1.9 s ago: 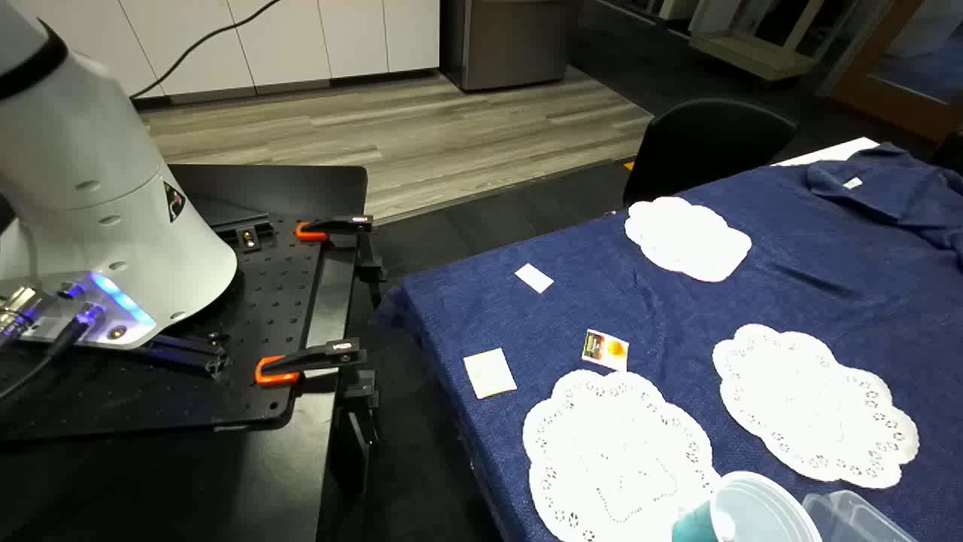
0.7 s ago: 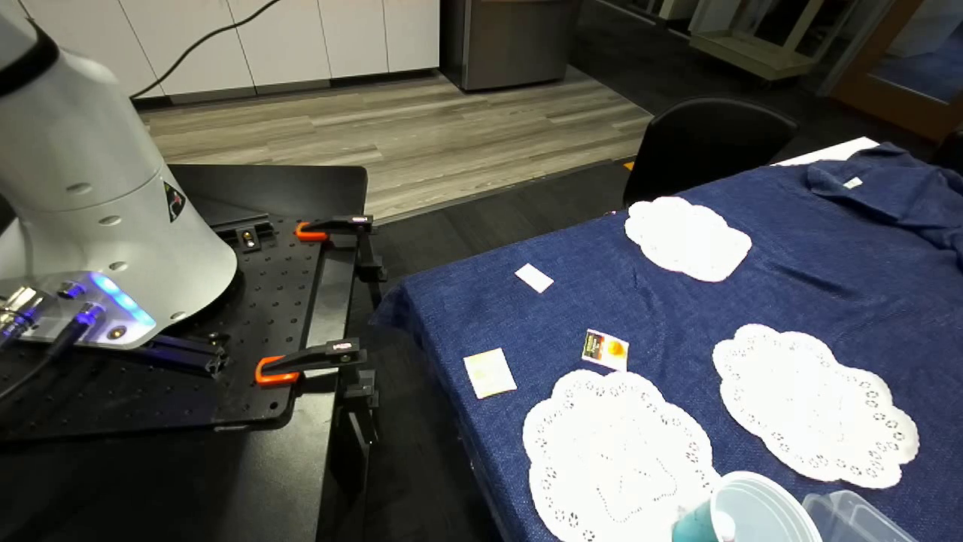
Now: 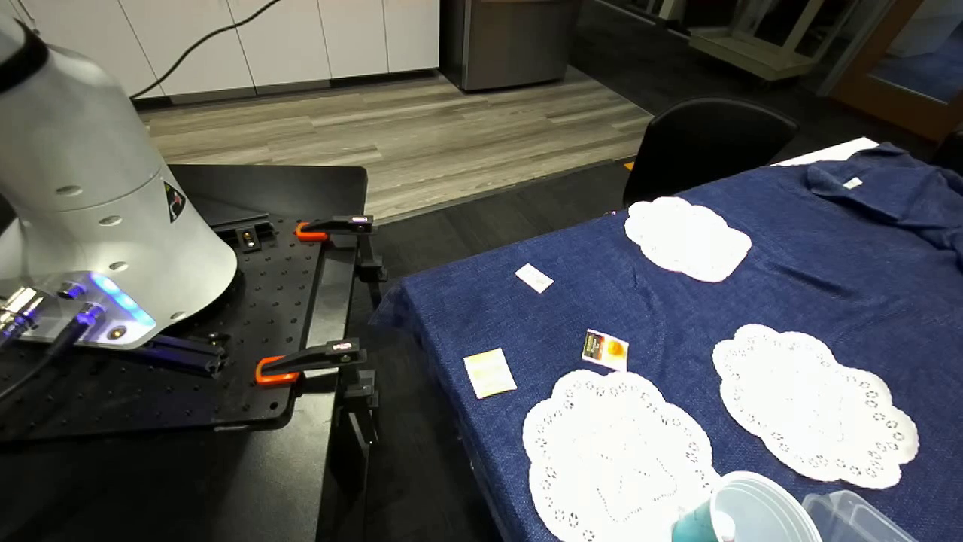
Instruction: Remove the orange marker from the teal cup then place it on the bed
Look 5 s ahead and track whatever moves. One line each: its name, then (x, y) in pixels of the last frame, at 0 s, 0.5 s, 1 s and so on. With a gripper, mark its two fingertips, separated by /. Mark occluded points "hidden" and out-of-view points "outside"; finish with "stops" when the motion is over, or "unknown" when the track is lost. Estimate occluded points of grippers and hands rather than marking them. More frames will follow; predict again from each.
gripper: (718, 22)/outside (715, 197)/(678, 138) (673, 298)/(648, 224) (666, 305)/(642, 231) (736, 341)/(706, 262) (785, 429)/(748, 340) (789, 465)/(757, 375) (764, 512)/(746, 416) outside/(745, 440) outside/(747, 447) outside/(748, 469)

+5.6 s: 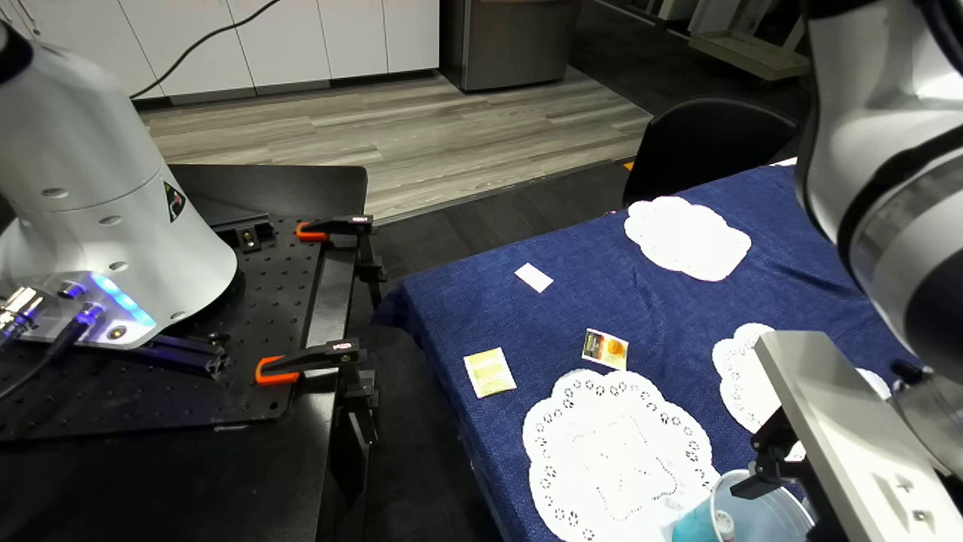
orange-capped marker: (724, 531) (724, 531) (724, 531) (723, 529) (724, 530) (728, 537) (755, 539) (793, 535) (843, 512) (927, 446) (953, 386)
gripper: outside/(743, 497) outside/(749, 502) outside/(743, 495) outside/(726, 498) outside/(717, 506) outside/(723, 524) outside/(757, 536) outside/(788, 518) (847, 509)/(830, 475) (940, 441)/(910, 407) outside/(954, 354)

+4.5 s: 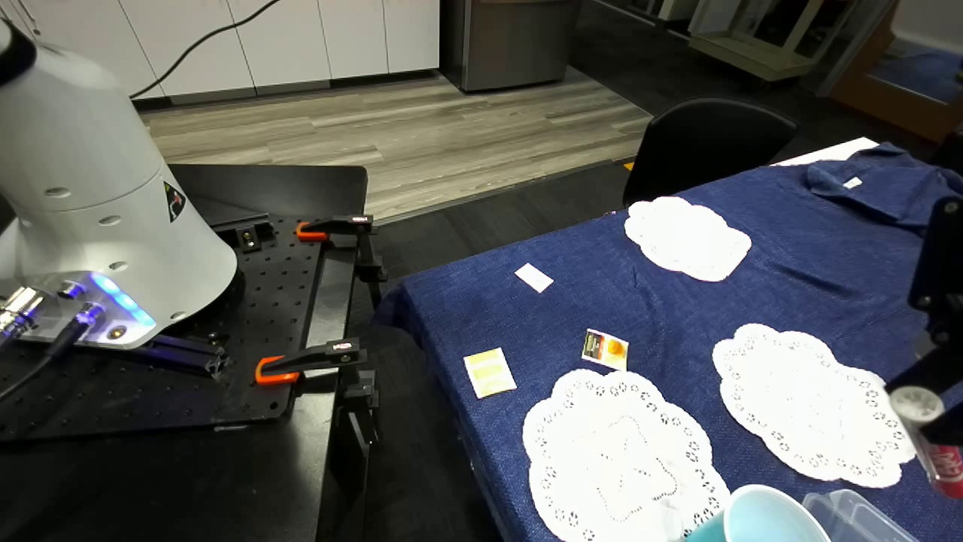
orange-capped marker: (933, 441) (953, 383) (929, 325) (875, 266) (840, 235) (817, 229) (782, 229) (746, 229) (727, 237) (721, 252) (712, 283)
gripper: (947, 436)/(916, 402) outside/(954, 350) (950, 314)/(919, 294) (889, 246)/(865, 234) (824, 234)/(805, 223) (822, 219)/(803, 210) (783, 199)/(765, 191) (743, 227)/(727, 219) (727, 248)/(712, 240) (719, 264)/(704, 256) (755, 265)/(704, 241)

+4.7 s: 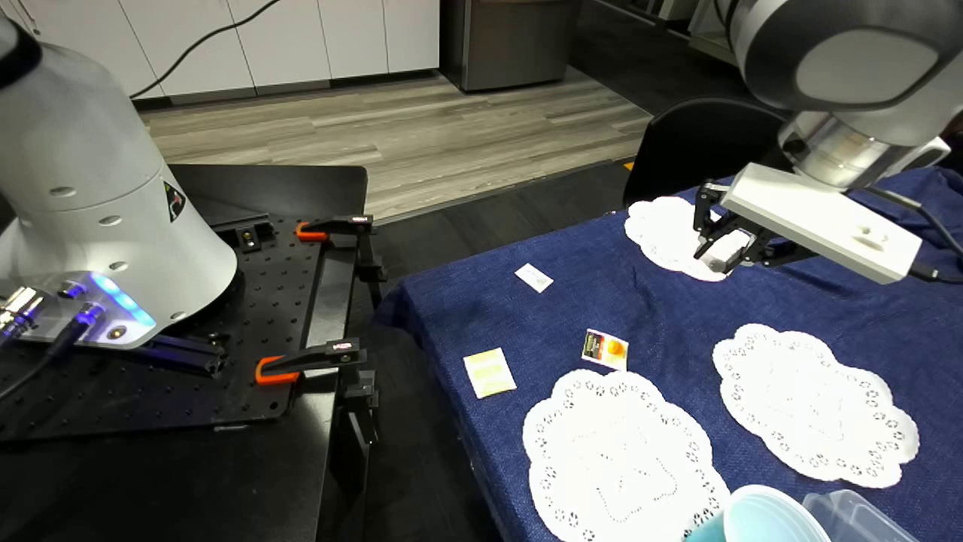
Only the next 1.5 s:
orange-capped marker: (719, 257) (708, 295) (697, 333) (689, 358)
gripper: (724, 268)/(700, 256) (783, 256)/(715, 227) (844, 211)/(753, 181) (861, 184)/(760, 154)

